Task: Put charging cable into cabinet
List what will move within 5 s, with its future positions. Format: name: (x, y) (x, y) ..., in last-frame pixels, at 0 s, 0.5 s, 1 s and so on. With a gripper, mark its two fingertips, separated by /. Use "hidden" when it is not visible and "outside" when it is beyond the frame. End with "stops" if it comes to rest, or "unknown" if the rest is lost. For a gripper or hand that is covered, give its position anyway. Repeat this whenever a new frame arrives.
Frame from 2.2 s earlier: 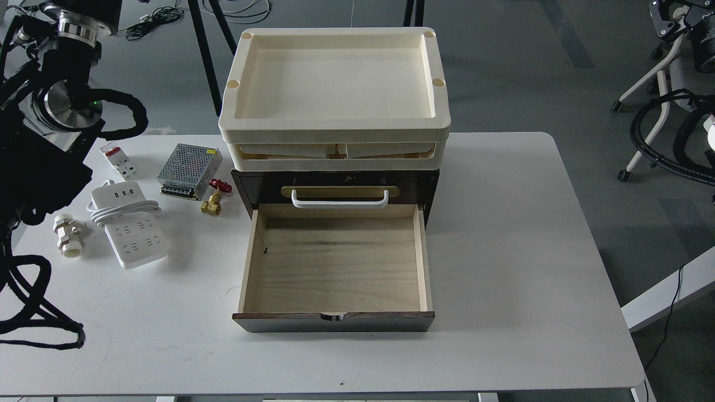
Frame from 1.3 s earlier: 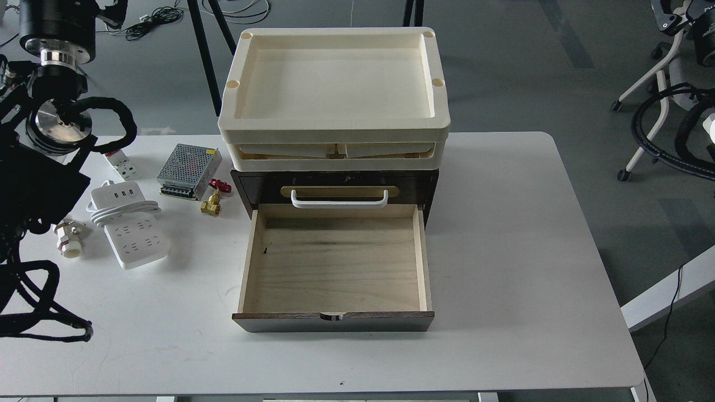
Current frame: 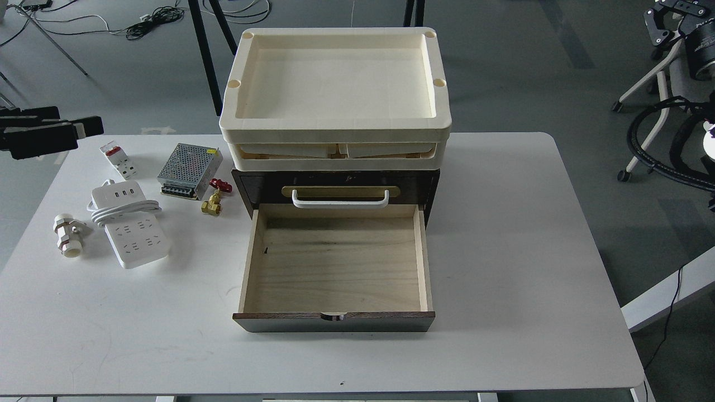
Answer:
white power strip with coiled cable: (128, 224) (128, 224) (128, 224) (129, 224) (133, 219) (137, 215) (138, 214) (139, 212) (137, 207) (112, 190) (63, 163)
robot's left gripper: (95, 114)/(53, 107) (134, 193)/(95, 171) (158, 201)/(124, 176) (131, 207)/(99, 184) (130, 197)/(100, 178) (132, 194)/(106, 178) (128, 193)/(112, 183) (127, 196)/(118, 190) (124, 191)/(119, 188) (115, 172)/(110, 169) (63, 133)/(58, 130)
robot's right gripper: outside outside outside outside outside outside/(676, 1) outside/(675, 2) outside/(673, 8) stops

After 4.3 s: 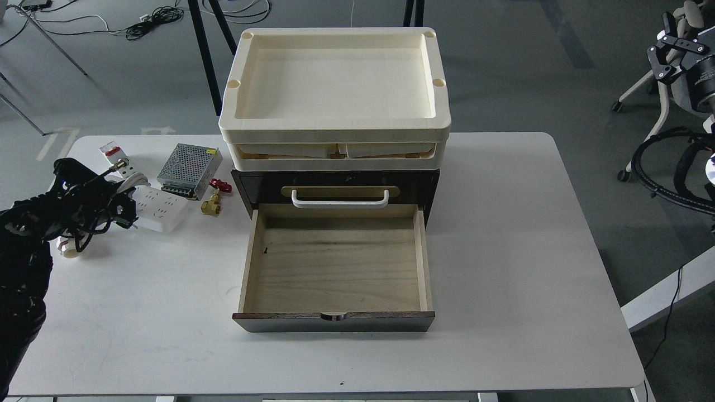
white power strip with coiled cable: (136, 203) (87, 176) (38, 150) (22, 140) (104, 167) (186, 191) (264, 204) (309, 228) (333, 232) (335, 236) (330, 243)
robot's left gripper: (123, 186)/(119, 183) (92, 152)/(87, 149) (17, 121)/(11, 117) outside (65, 145)/(59, 142) (159, 169)/(156, 169) (245, 181)/(242, 180) (284, 208)/(281, 207) (309, 213)/(306, 212) (315, 221)/(312, 220) (311, 228)/(308, 228)
robot's right gripper: outside/(672, 11) outside/(674, 12) outside/(685, 4) outside outside outside outside/(706, 7) outside/(701, 12) outside/(706, 11) stops

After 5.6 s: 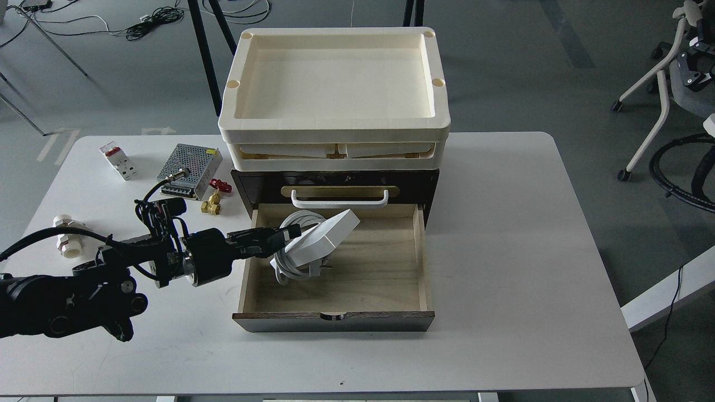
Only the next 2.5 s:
white power strip with coiled cable: (315, 241) (317, 276) stops
robot's left gripper: (295, 227)/(291, 227) (296, 234)/(287, 234) (284, 216)/(271, 217) (181, 151)/(167, 158) outside outside
robot's right gripper: outside/(706, 19) outside/(707, 18) outside/(709, 19) outside/(712, 15) outside outside

